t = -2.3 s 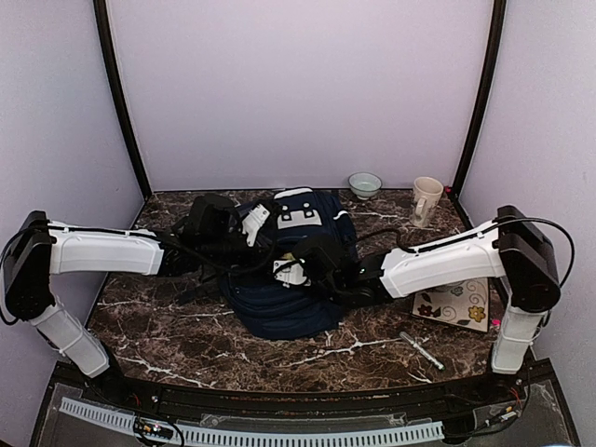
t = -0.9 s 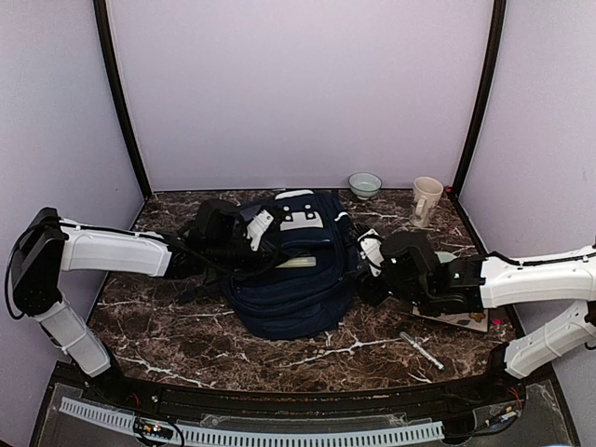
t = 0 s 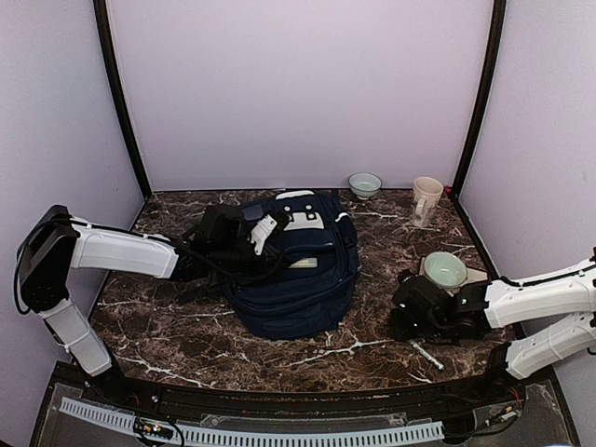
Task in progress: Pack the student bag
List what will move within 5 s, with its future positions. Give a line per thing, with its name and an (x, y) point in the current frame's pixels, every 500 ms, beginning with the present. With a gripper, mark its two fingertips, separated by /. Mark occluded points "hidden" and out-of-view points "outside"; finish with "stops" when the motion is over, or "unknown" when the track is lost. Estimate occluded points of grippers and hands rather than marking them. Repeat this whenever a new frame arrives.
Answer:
white pen: (422, 350) (417, 353) (392, 344) (381, 333) (379, 329) hidden hidden hidden hidden (353, 291) (329, 292)
pale yellow highlighter: (295, 264) (295, 264) (293, 265) (290, 267) (289, 268) (289, 268) (289, 268) (289, 268) (287, 269) (285, 270) (282, 272)
robot's left gripper: (289, 262)/(290, 263) (290, 262)/(291, 263) (288, 264)/(289, 265) (280, 267)/(281, 268) (280, 268)/(281, 269) (280, 268)/(281, 269) (280, 268)/(281, 268) (279, 267)/(280, 267) (277, 264)/(278, 265) (273, 266)/(273, 267) (272, 265)/(273, 266)
robot's right gripper: (390, 321)/(408, 318) (401, 337)/(410, 336) (383, 325)/(388, 324) (362, 309)/(372, 306) (370, 328)/(387, 323) (371, 338)/(384, 333) (372, 330)/(375, 329) (381, 328)/(383, 327) (381, 310)/(383, 308) (360, 303)/(362, 301) (335, 302)/(337, 299)

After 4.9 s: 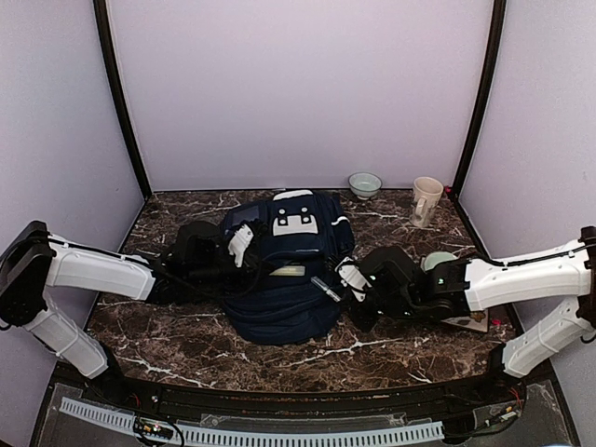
navy backpack: (283, 266) (278, 268) (276, 268) (275, 268) (271, 268) stops
white pen: (332, 293) (318, 284) (309, 277) (304, 273) hidden (300, 274) (300, 274) (301, 275) (301, 274) stops
pale yellow highlighter: (283, 271) (278, 274) (275, 276) (271, 277) stops
robot's right gripper: (340, 304)/(342, 302) (316, 289)/(318, 287) (304, 274)/(307, 272) (294, 268)/(297, 267) (285, 263)/(290, 261) (294, 261)/(303, 256) (304, 273)/(313, 267) (306, 282)/(309, 279) (303, 286)/(306, 284) (298, 279)/(299, 278) (296, 277)/(299, 275)

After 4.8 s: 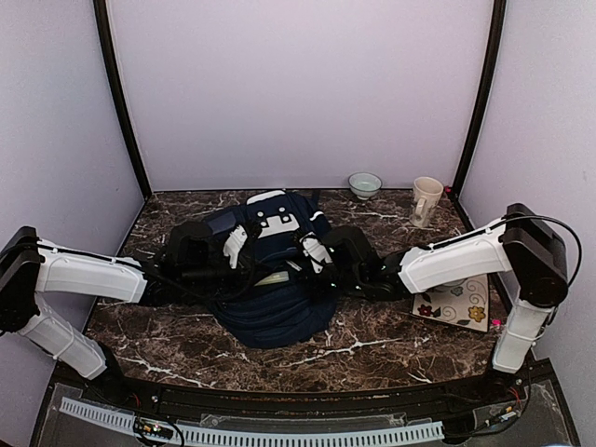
robot's left gripper: (271, 270)/(272, 271) (271, 269)/(272, 270) (266, 260)/(274, 269) (241, 252)/(257, 266) (201, 274)/(222, 285) (186, 290)/(210, 300) (184, 298)/(206, 306) (193, 304)/(213, 312) (217, 310)/(235, 319) (224, 305)/(243, 316) (206, 293)/(227, 304)
robot's right gripper: (297, 277)/(298, 276) (303, 278)/(307, 275) (318, 279)/(323, 275) (320, 281)/(326, 277) (317, 287)/(330, 277) (318, 288)/(331, 278) (319, 289)/(332, 279) (320, 296)/(333, 285) (329, 298)/(342, 287) (332, 295)/(345, 285) (328, 297)/(345, 283)

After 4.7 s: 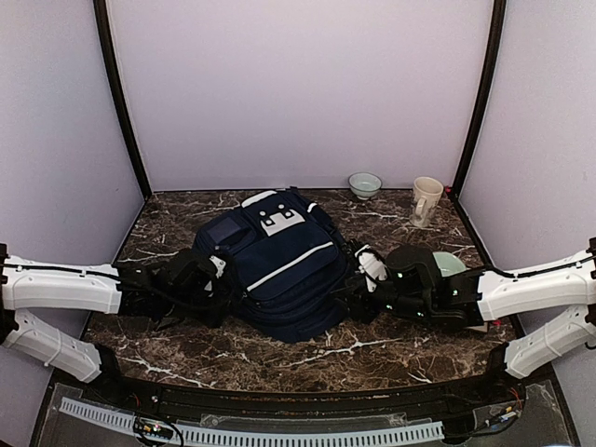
robot's left gripper: (212, 297)/(232, 308) (216, 295)/(235, 307) (230, 301)/(243, 311) (245, 307)/(246, 308) (247, 312)/(249, 313) (261, 320)/(262, 322) (274, 324)/(275, 325) (286, 326)/(290, 330) (276, 300)/(289, 317) (232, 276)/(252, 292) (227, 275)/(248, 291)
robot's right gripper: (331, 296)/(345, 284) (327, 298)/(345, 283) (325, 302)/(343, 287) (312, 315)/(328, 300) (299, 325)/(314, 313) (297, 325)/(312, 312) (299, 323)/(314, 311) (317, 319)/(333, 306) (321, 312)/(337, 298) (292, 315)/(308, 300) (280, 328)/(295, 313)

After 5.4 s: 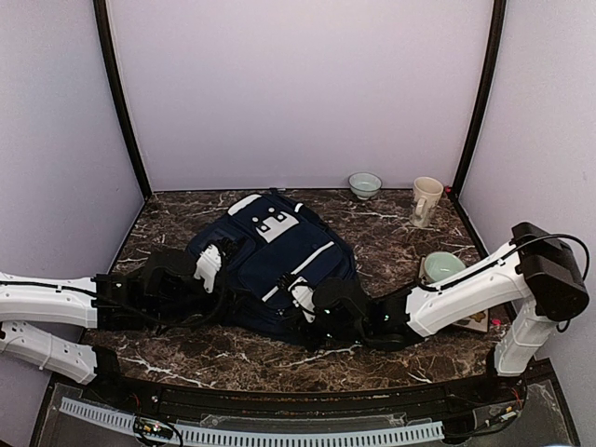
navy backpack: (270, 267) (270, 267) (270, 266) (270, 266) (270, 265) (270, 265) (271, 265) (272, 265) (268, 267) (263, 270) (257, 275)
robot's left gripper: (229, 278)/(249, 293) (230, 278)/(249, 293) (241, 285)/(259, 301) (233, 281)/(262, 295) (227, 289)/(253, 287) (231, 279)/(254, 274) (247, 280)/(263, 276) (252, 278)/(253, 277) (243, 279)/(245, 279) (235, 281)/(237, 281) (223, 285)/(227, 285)
robot's right gripper: (282, 324)/(292, 314) (288, 319)/(288, 318) (292, 315)/(292, 315) (295, 312)/(295, 312) (296, 312)/(296, 311) (296, 313)/(296, 312) (296, 313)/(296, 312) (302, 311)/(302, 310) (316, 299)/(316, 299) (320, 295)/(321, 295) (309, 306)/(309, 306)

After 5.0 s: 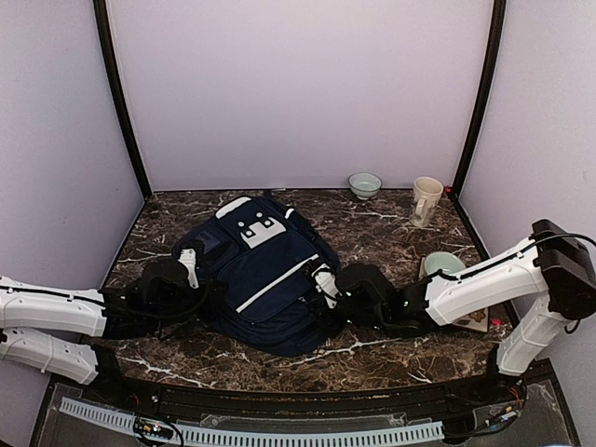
robot's left gripper: (223, 285)/(227, 285) (220, 274)/(242, 282) (245, 285)/(264, 304) (268, 294)/(283, 317) (279, 296)/(291, 317) (285, 298)/(287, 300) (282, 297)/(283, 300) (274, 298)/(275, 300) (270, 300)/(271, 303) stops
robot's right gripper: (309, 306)/(309, 306) (308, 307)/(309, 307) (309, 306)/(310, 306) (310, 306)/(310, 306) (311, 305)/(311, 305) (314, 301)/(314, 301) (322, 291)/(323, 291) (331, 281)/(331, 281) (329, 275)/(330, 275) (324, 269)/(324, 268) (317, 266)/(317, 266)

